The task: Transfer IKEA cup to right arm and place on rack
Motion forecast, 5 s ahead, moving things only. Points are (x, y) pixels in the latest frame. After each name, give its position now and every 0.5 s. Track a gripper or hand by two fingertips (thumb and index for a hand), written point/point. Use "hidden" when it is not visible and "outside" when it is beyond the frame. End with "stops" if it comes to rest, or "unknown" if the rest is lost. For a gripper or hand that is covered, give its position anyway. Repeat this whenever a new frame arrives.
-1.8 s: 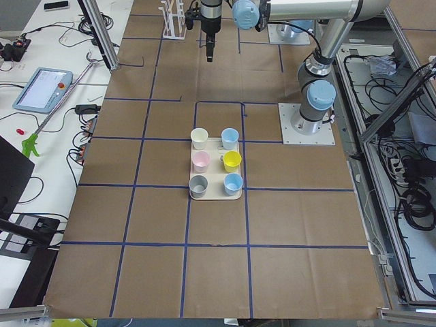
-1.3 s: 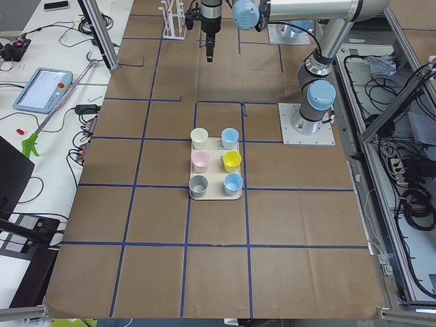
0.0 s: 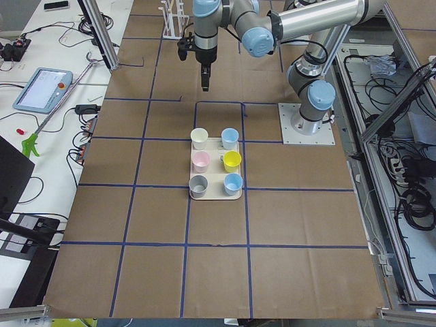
cream white cup: (200, 138) (200, 138) (200, 138) (200, 138) (200, 138) (199, 139) (198, 140) (192, 131) (183, 112) (181, 78) (176, 49)
person's hand: outside outside outside outside (28, 27)/(32, 26) (28, 27)/(32, 25) (28, 26)/(32, 25) (23, 27)/(27, 25) (14, 29)/(18, 25) outside outside
robot's left gripper: (206, 92)/(207, 76) (206, 108)/(208, 91) (199, 123)/(200, 106) (200, 134)/(202, 119) (204, 138)/(205, 123) (203, 138)/(204, 126) (201, 133)/(201, 132) (193, 128)/(193, 127) (184, 100)/(184, 100) (182, 66)/(182, 66) (177, 37)/(177, 36)

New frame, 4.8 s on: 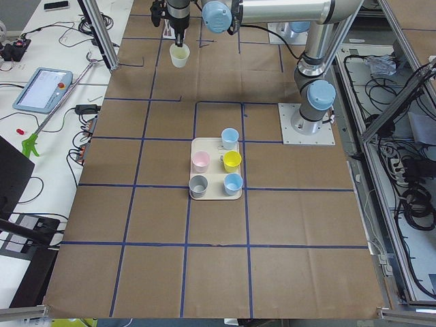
cream white cup: (179, 55) (170, 36) (171, 26) (180, 22) (190, 22) (192, 22) (193, 22) (193, 22) (193, 22) (193, 20) (188, 15)
robot's left gripper: (181, 47)/(181, 47) (172, 22)/(172, 22) (176, 22)/(176, 22) (190, 20)/(190, 20) (199, 19)/(200, 19) (202, 19)/(202, 19) (202, 19)/(202, 19) (202, 19)/(202, 19) (202, 19)/(202, 19) (199, 20)/(203, 17) (194, 25)/(207, 15)
robot's right gripper: outside outside outside/(208, 4) outside/(210, 14) (197, 3)/(206, 19) (190, 7)/(199, 22) (185, 12)/(195, 27) (184, 15)/(194, 29) (184, 17)/(192, 29) stops

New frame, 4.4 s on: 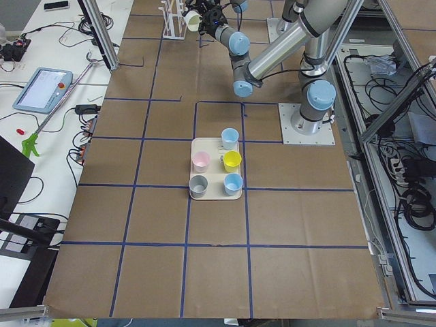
cream white cup: (193, 21) (189, 16) (185, 11) (181, 7) hidden hidden hidden hidden (160, 1) (161, 3) (162, 9)
robot's left gripper: (201, 19)/(202, 18) (195, 24)/(206, 15) (189, 31)/(203, 19) (176, 47)/(187, 32) (167, 65)/(170, 47) (185, 66)/(185, 52) (201, 62)/(202, 48) (208, 62)/(208, 48) (209, 65)/(210, 51) (215, 87)/(216, 72) (231, 111)/(232, 95)
robot's right gripper: (184, 17)/(191, 28) (184, 18)/(191, 27) (183, 16)/(189, 26) outside/(176, 9) outside outside outside outside outside (153, 0)/outside (155, 3)/outside

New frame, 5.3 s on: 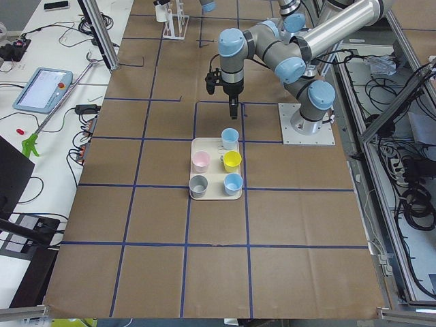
light blue cup: (230, 138) (230, 138) (230, 138) (230, 138) (229, 140) (228, 141) (224, 139) (204, 117) (183, 95) (173, 61) (169, 34)
robot's left gripper: (234, 119)/(234, 102) (233, 127)/(233, 111) (233, 133)/(233, 118) (234, 137)/(234, 122) (232, 140)/(232, 125) (230, 139)/(230, 129) (226, 135)/(226, 135) (209, 122)/(210, 121) (187, 90)/(187, 90) (177, 57)/(177, 57) (172, 21)/(172, 20)
robot's right gripper: (155, 3)/outside (154, 1)/outside outside outside outside outside/(177, 6) outside/(183, 11) outside/(183, 11) outside/(183, 11) outside/(184, 12) (185, 1)/(192, 15)

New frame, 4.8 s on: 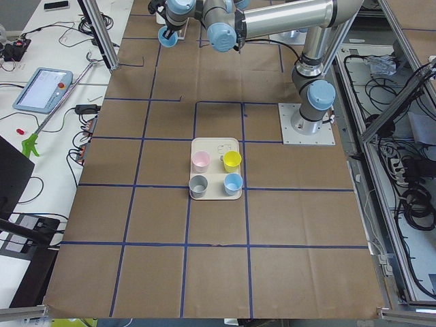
light blue cup: (168, 37) (171, 28) (175, 19) (182, 20) (189, 20) (196, 21) stops
robot's left gripper: (173, 31)/(173, 31) (175, 11)/(175, 11) (181, 15)/(182, 15) (194, 16)/(194, 16) (202, 17)/(203, 17) stops
robot's right gripper: outside/(188, 14) (191, 1)/(198, 14) (193, 1)/(201, 16) (194, 2)/(202, 19) (193, 7)/(203, 23) (192, 12)/(202, 28) (190, 12)/(200, 28) (187, 12)/(197, 28) (186, 13)/(196, 28) (186, 16)/(193, 28) (186, 17)/(193, 28)

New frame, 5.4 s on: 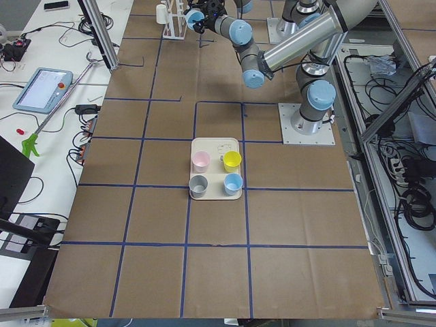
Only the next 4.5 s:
light blue cup: (195, 18) (187, 11) (179, 3) hidden hidden hidden hidden hidden hidden (166, 3)
robot's left gripper: (195, 21)/(207, 11) (184, 35)/(197, 21) (175, 66)/(181, 49) (187, 70)/(188, 55) (205, 60)/(204, 46) stops
robot's right gripper: (185, 16)/(192, 27) (176, 4)/(182, 15) outside outside outside outside outside outside outside outside

